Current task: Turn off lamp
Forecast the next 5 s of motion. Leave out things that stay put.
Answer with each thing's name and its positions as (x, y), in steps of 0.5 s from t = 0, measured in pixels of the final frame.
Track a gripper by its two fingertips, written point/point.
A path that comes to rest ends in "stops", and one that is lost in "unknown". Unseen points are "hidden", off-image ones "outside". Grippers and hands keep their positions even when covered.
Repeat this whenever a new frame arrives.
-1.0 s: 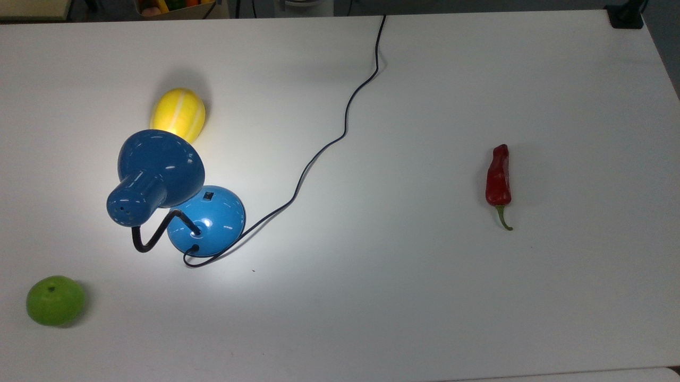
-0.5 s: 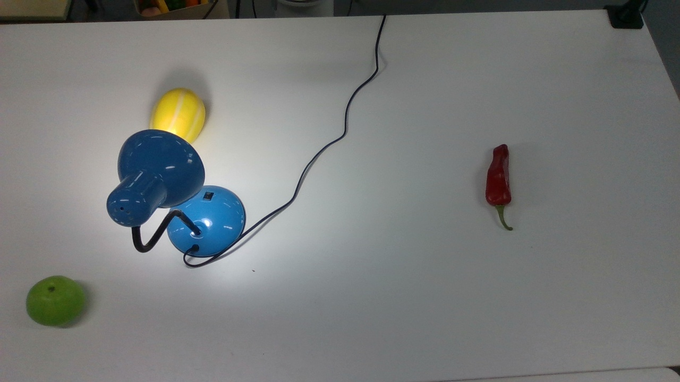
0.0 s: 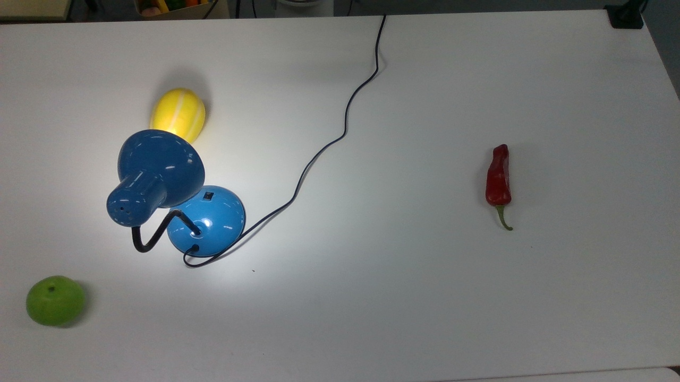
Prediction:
gripper: (215, 2)/(270, 7) (210, 5)/(267, 11) (209, 13)/(265, 20) (220, 19)/(256, 23) (238, 24)/(238, 24) (235, 39)/(235, 39) (214, 83)/(215, 83) (208, 121)/(208, 121) (209, 149)/(210, 149) (209, 178)/(209, 178) (210, 190)/(210, 190)

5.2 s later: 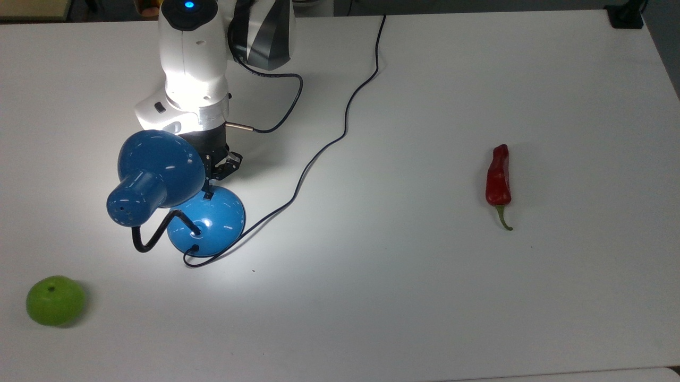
gripper: (210, 190)/(211, 190) (209, 193)/(210, 193) (210, 194)/(211, 194) (211, 194)/(212, 194) (214, 190)/(214, 190) (217, 184)/(218, 184) (236, 154)/(236, 154) (269, 102)/(270, 102) (264, 41)/(265, 41) (252, 29)/(260, 30) (214, 18)/(264, 24)

